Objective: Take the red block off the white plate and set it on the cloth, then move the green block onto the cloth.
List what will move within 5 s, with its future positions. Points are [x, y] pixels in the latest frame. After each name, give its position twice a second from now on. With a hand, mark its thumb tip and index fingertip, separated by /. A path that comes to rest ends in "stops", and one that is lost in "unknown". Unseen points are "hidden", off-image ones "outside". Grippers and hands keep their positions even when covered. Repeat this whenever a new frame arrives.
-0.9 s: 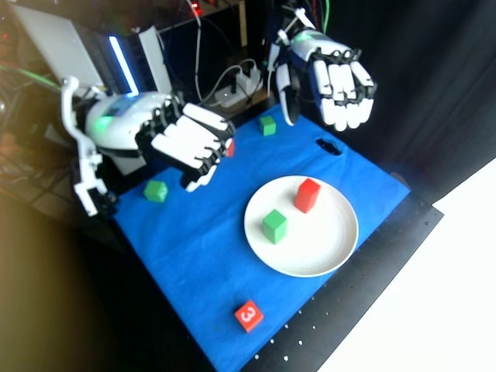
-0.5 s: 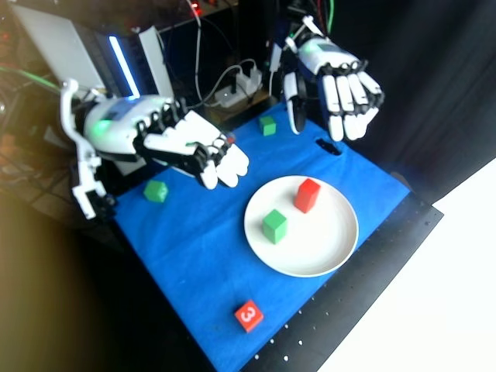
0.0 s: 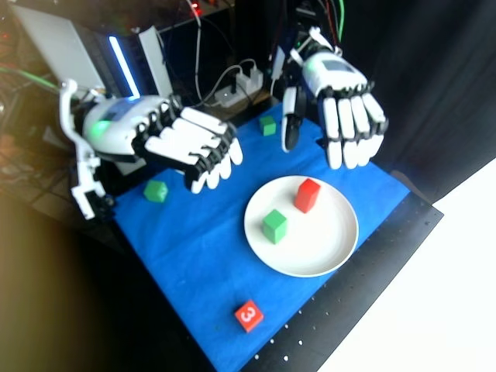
red rectangular block: [307, 195] [307, 195] [307, 195] [310, 195] [310, 168] [296, 133] [279, 128] [270, 140] [270, 144] stops
left robot hand: [194, 165]/[238, 161] [191, 169]/[250, 150] [192, 169]/[251, 149] [192, 169]/[252, 147] [192, 169]/[251, 148] [192, 168]/[252, 149] [192, 168]/[252, 150] [193, 169]/[253, 150] [192, 168]/[251, 154] [204, 170]/[255, 166] [238, 187]/[278, 183]
right robot hand: [288, 150]/[335, 167] [289, 175]/[323, 204] [295, 184]/[320, 207] [303, 189]/[319, 205] [303, 161]/[315, 173] [288, 126]/[295, 135] [271, 122]/[278, 131] [261, 130]/[277, 146] [255, 126]/[288, 147] [267, 108]/[319, 128] [282, 100]/[339, 118]

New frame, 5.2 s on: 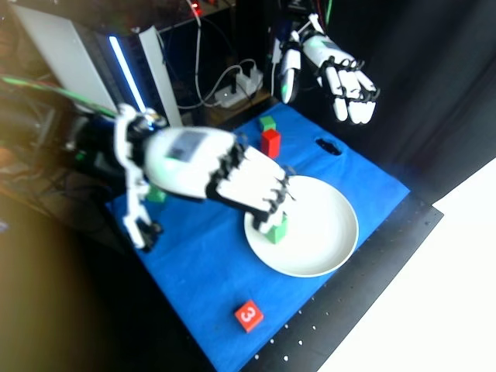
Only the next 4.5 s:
green cube block: [274, 226] hidden hidden hidden hidden [250, 174] [225, 177] [208, 188] [207, 188] [203, 198]
left robot hand: [256, 198]/[291, 191] [265, 213]/[303, 211] [268, 217]/[298, 219] [267, 218]/[288, 224] [262, 199]/[286, 199] [242, 170]/[265, 164] [214, 167]/[235, 161] [198, 177]/[218, 175] [197, 176]/[219, 173] [195, 177]/[227, 170]
right robot hand: [286, 102]/[342, 119] [289, 102]/[344, 117] [288, 101]/[340, 116] [291, 102]/[339, 117] [294, 100]/[343, 114] [296, 96]/[346, 109] stops

